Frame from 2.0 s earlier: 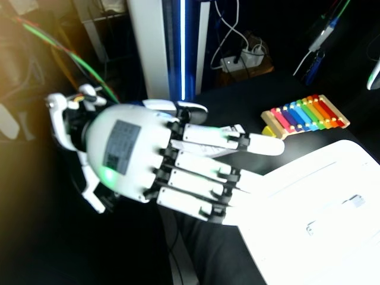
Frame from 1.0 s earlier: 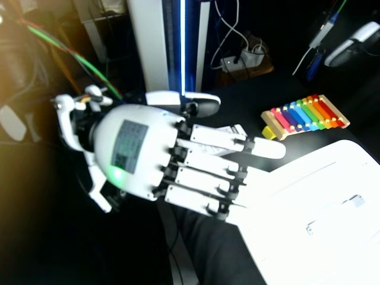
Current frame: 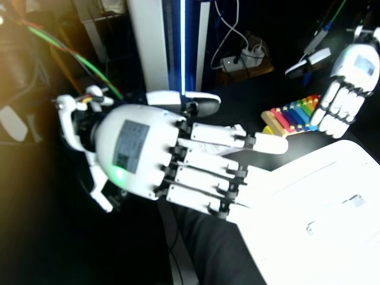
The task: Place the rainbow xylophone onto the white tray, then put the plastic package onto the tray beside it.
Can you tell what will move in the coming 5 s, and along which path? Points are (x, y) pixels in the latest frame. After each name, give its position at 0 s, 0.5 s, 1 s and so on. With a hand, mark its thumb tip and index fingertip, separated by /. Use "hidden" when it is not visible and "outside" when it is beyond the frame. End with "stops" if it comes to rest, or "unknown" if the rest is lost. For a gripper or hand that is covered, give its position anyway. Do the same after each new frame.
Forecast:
rainbow xylophone: (306, 116) (306, 116) (306, 116) (306, 116) (306, 116) (306, 116) (306, 117) (308, 117) (317, 116) (327, 115) (340, 112)
white tray: (337, 223) (337, 223) (337, 223) (337, 223) (337, 223) (337, 223) (336, 216) (335, 209) (338, 207) (341, 204) (341, 204)
right robot hand: (286, 74)/(312, 124) (278, 83)/(300, 137) (276, 81)/(297, 136) (272, 78)/(289, 131) (271, 89)/(291, 141) (274, 100)/(292, 144) (275, 103)/(290, 144) (276, 105)/(289, 144) (282, 105)/(297, 142) (289, 104)/(305, 141) (298, 102)/(321, 138)

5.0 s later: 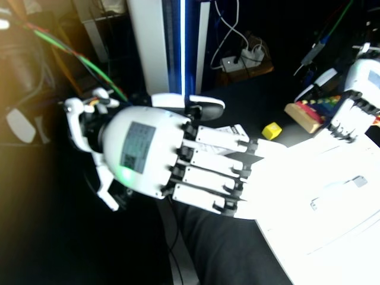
rainbow xylophone: (337, 112) (367, 113) (370, 148) (363, 167) (353, 171) (343, 174) (343, 178) stops
left robot hand: (223, 109)/(287, 151) (224, 107)/(287, 153) (226, 110)/(290, 154) (225, 105)/(294, 145) (225, 102)/(297, 144) (225, 102)/(297, 142) (226, 100)/(301, 135) (212, 84)/(291, 111) (198, 78)/(276, 100) (189, 92)/(260, 118) (187, 95)/(248, 131)
right robot hand: (294, 101)/(316, 138) (326, 107)/(368, 142) (328, 140)/(371, 189) (318, 161)/(356, 213) (310, 165)/(344, 214) (308, 166)/(338, 214) (309, 160)/(361, 219) (325, 129)/(374, 186) (336, 104)/(379, 157) (333, 98)/(379, 149) (330, 97)/(379, 145)

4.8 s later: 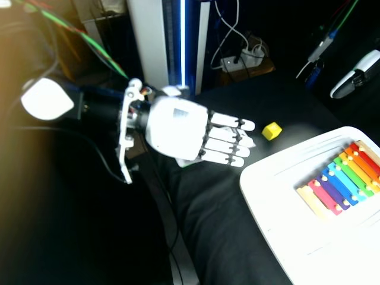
white plastic package: (213, 145) (213, 145) (213, 145) (212, 144) (212, 143) (210, 141) (207, 138) (208, 139) (207, 140) (211, 140) (226, 140)
left robot hand: (188, 93)/(254, 126) (186, 100)/(240, 138) (181, 106)/(236, 144) (181, 117)/(234, 149) (182, 127)/(232, 153) (186, 138)/(222, 156) (186, 138)/(216, 153) (188, 140)/(219, 155) (189, 140)/(223, 155) (197, 138)/(235, 152) (215, 136)/(256, 146)
right robot hand: (332, 96)/(379, 145) (327, 98)/(379, 145) (319, 99)/(379, 142) (318, 99)/(379, 141) (318, 99)/(379, 140) stops

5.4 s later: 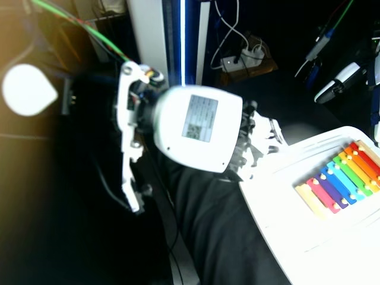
rainbow xylophone: (342, 178) (342, 178) (342, 178) (343, 179) (349, 186) (349, 187) stops
white plastic package: (237, 140) (266, 143) (303, 148) hidden (297, 167) (298, 171) (299, 167) (287, 161) (270, 169) stops
left robot hand: (229, 134)/(273, 141) (260, 133)/(307, 142) (300, 131)/(346, 144) (295, 126)/(352, 155) (289, 158)/(339, 182) (283, 162)/(337, 188) (279, 157)/(351, 194) (270, 143)/(362, 205) (256, 136)/(357, 198) (242, 115)/(344, 147) (220, 91)/(304, 84)
right robot hand: (315, 101)/(378, 145) (316, 102)/(377, 141) (317, 102)/(377, 141) (320, 99)/(379, 141) (323, 99)/(379, 141) (321, 98)/(379, 140) (320, 98)/(379, 138) (320, 98)/(379, 137) (323, 97)/(379, 137) (329, 91)/(379, 130) (337, 73)/(379, 111)

